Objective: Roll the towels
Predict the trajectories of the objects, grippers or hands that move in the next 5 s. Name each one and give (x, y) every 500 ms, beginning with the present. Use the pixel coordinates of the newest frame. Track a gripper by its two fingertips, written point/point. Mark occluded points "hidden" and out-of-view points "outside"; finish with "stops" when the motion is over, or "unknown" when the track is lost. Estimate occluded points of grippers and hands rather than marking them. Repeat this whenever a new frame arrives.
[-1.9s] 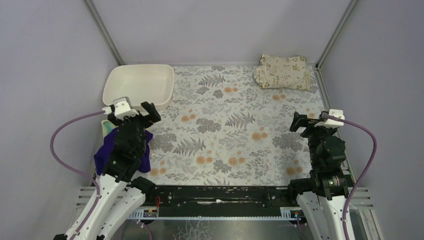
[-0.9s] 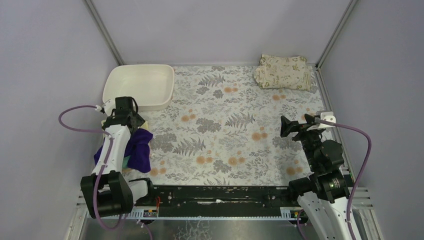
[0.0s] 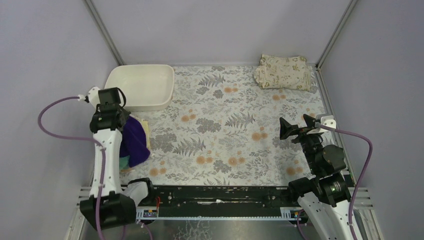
purple towel: (131, 141) (172, 123) (231, 134) (247, 140) (247, 140) (247, 140) (247, 140) (245, 139) (242, 139) stops
robot's left gripper: (119, 118)/(120, 117) (151, 97)/(152, 96) (223, 103)/(228, 102) (218, 127)/(231, 128) (223, 150)/(230, 152) (225, 163)/(230, 165) (229, 164)/(230, 165) (224, 160)/(225, 160) (205, 147)/(205, 147) stops
robot's right gripper: (281, 117)/(303, 113) (281, 117)/(302, 114) (280, 117)/(302, 113) (274, 114)/(294, 112) (253, 136)/(268, 136) (249, 152)/(261, 153) (249, 154)/(260, 155) (250, 155)/(259, 156) (249, 157)/(257, 157) (253, 158)/(260, 158) (253, 159)/(258, 158)

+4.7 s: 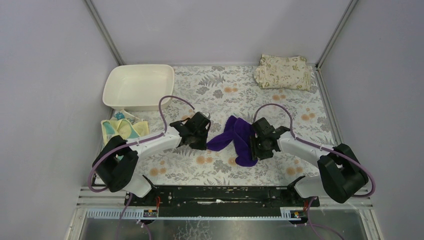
purple towel: (241, 139) (241, 140) (232, 127) (223, 112) (222, 110) (228, 120) (233, 124) (233, 121) (233, 126) (232, 132) (232, 133)
robot's left gripper: (204, 148)/(205, 148) (203, 147)/(204, 147) (184, 129)/(185, 129) (148, 88)/(149, 88) (130, 99)/(131, 99) (161, 112)/(162, 112) (174, 98)/(175, 98) (173, 96)/(174, 96) (171, 107)/(172, 107) (170, 123)/(170, 123) (171, 131)/(171, 131)
robot's right gripper: (253, 159)/(260, 158) (255, 158)/(256, 158) (263, 142)/(263, 142) (291, 101)/(291, 101) (307, 105)/(307, 105) (288, 108)/(288, 108) (289, 99)/(289, 99) (290, 96)/(290, 96) (291, 108)/(291, 108) (290, 128)/(290, 128) (294, 130)/(294, 130)

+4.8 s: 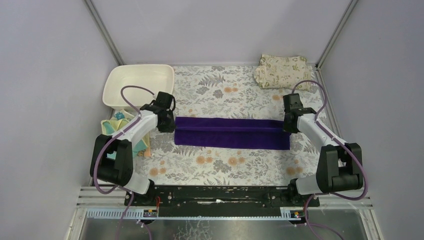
robot's left gripper: (170, 131)/(171, 131) (171, 136)/(172, 136) (172, 140)/(172, 140) (168, 140)/(176, 137) (172, 136)/(182, 130) (182, 127)/(191, 122) (179, 117)/(188, 112) (170, 118)/(180, 112) (172, 133)/(181, 126) stops
robot's right gripper: (292, 131)/(292, 131) (293, 132)/(293, 132) (291, 141)/(292, 141) (288, 137)/(301, 142) (278, 129)/(294, 137) (273, 120)/(286, 127) (270, 108)/(283, 116) (277, 111)/(290, 119) (275, 127)/(287, 136) (275, 130)/(286, 139) (275, 131)/(286, 140)

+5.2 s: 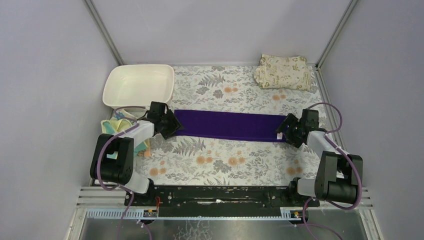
robot's left gripper: (175, 133)/(183, 127) (171, 134)/(179, 128) (167, 132)/(176, 125) (162, 131)/(170, 124) (164, 132)/(172, 125) (165, 132)/(171, 126) (167, 131)/(170, 129) (168, 129)/(169, 128) (167, 124)/(167, 123) (167, 134)/(167, 133) (167, 136)/(168, 135)
robot's right gripper: (275, 131)/(286, 141) (276, 131)/(287, 141) (278, 135)/(285, 140) (281, 135)/(284, 138) (282, 137)/(285, 139) (283, 137)/(283, 137) (283, 137)/(283, 137) (283, 137)/(283, 137) (285, 135)/(285, 135) (287, 136)/(287, 136) (286, 138)/(286, 138)

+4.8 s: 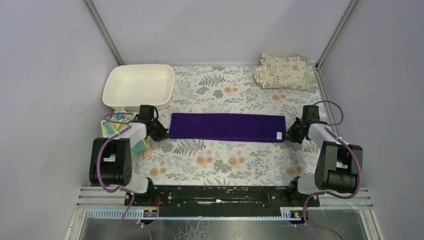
robot's left gripper: (167, 136)/(168, 135) (167, 136)/(168, 135) (167, 136)/(168, 135) (167, 135)/(168, 135) (164, 123)/(169, 119) (179, 112)/(183, 111) (176, 114)/(178, 113) (175, 110)/(183, 107) (176, 117)/(185, 114) (173, 118)/(184, 116) (169, 114)/(180, 113)
robot's right gripper: (286, 138)/(286, 138) (287, 138)/(287, 138) (287, 139)/(287, 139) (286, 143)/(287, 144) (285, 129)/(294, 135) (277, 117)/(285, 123) (278, 116)/(286, 123) (283, 118)/(292, 125) (286, 125)/(294, 129) (285, 130)/(292, 133) (292, 130)/(292, 130)

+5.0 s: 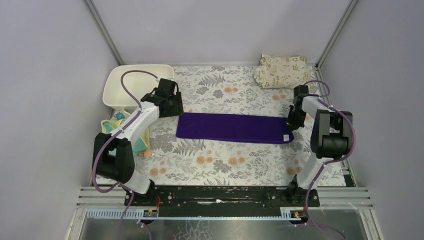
purple towel: (234, 128) (244, 127) (251, 127) (244, 127) (240, 127) (238, 127) stops
robot's left gripper: (169, 114)/(180, 113) (172, 117)/(184, 115) (174, 119)/(187, 116) (171, 125)/(188, 120) (172, 126)/(189, 120) (172, 126)/(189, 120) (173, 126)/(190, 121) (173, 126)/(190, 121) (183, 125)/(199, 120) (219, 119)/(227, 117) (208, 132)/(213, 130)
robot's right gripper: (292, 130)/(292, 130) (319, 116)/(319, 116) (273, 115)/(273, 115) (245, 116)/(245, 116) (229, 119)/(229, 119) (221, 118)/(221, 118) (217, 119)/(217, 119) (213, 126)/(216, 126) (223, 122)/(233, 124) (249, 125)/(258, 129) (254, 130)/(262, 135)

